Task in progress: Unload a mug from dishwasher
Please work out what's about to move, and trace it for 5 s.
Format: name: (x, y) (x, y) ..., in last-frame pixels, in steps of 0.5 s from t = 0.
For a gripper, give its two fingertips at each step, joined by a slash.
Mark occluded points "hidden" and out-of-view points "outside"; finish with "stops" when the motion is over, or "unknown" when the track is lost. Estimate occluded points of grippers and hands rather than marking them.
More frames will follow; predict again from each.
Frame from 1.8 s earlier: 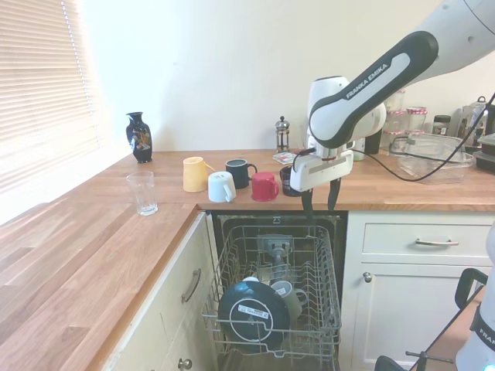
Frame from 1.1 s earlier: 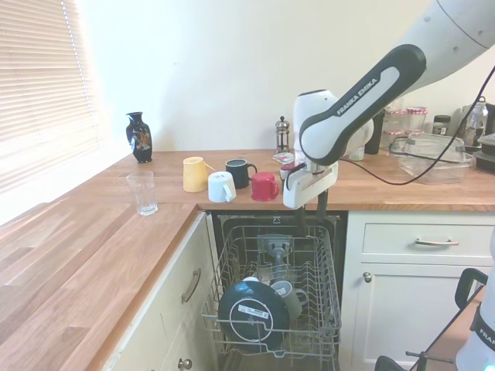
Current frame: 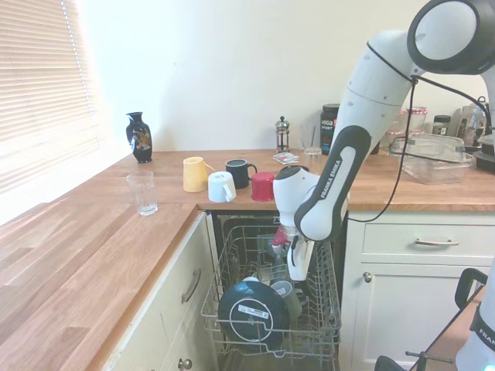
gray mug: (288, 300) (288, 300) (288, 300) (288, 300) (288, 300) (288, 300) (286, 299) (285, 298) (283, 293) (280, 281) (272, 261)
gripper: (312, 275)/(308, 295) (303, 286)/(303, 307) (304, 293)/(306, 313) (303, 298)/(306, 319) (301, 303)/(304, 323) (299, 304)/(302, 321) (299, 306)/(301, 316) (299, 308)/(299, 310) (297, 298)/(297, 300) (298, 282)/(298, 283) (291, 266)/(291, 267)

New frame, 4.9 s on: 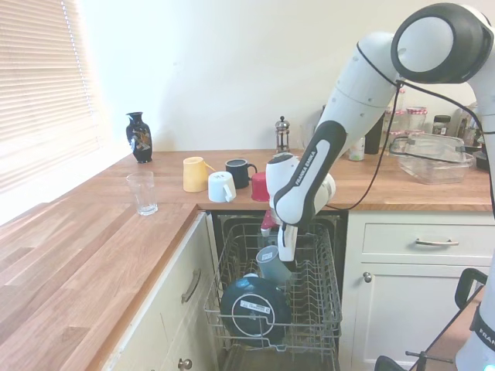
gray mug: (275, 265) (262, 244) (254, 222) (263, 204) (288, 196) (315, 197) (330, 196) (330, 182) (336, 182) stops
gripper: (293, 268)/(293, 269) (280, 253)/(280, 254) (270, 229)/(269, 230) (276, 212)/(274, 212) (303, 207)/(301, 207) (333, 210)/(331, 210) (345, 208)/(344, 208) (341, 191)/(340, 192) (350, 193)/(349, 194) stops

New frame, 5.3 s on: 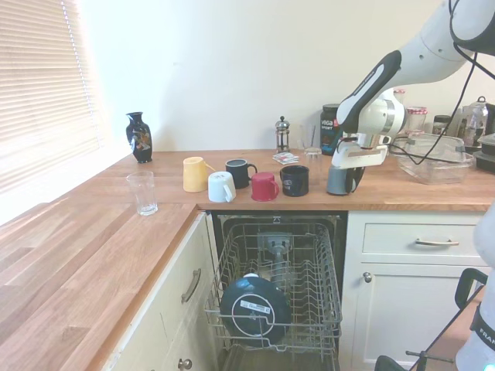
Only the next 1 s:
gripper: (350, 193)/(348, 193) (348, 193)/(346, 193) (351, 185)/(340, 186)

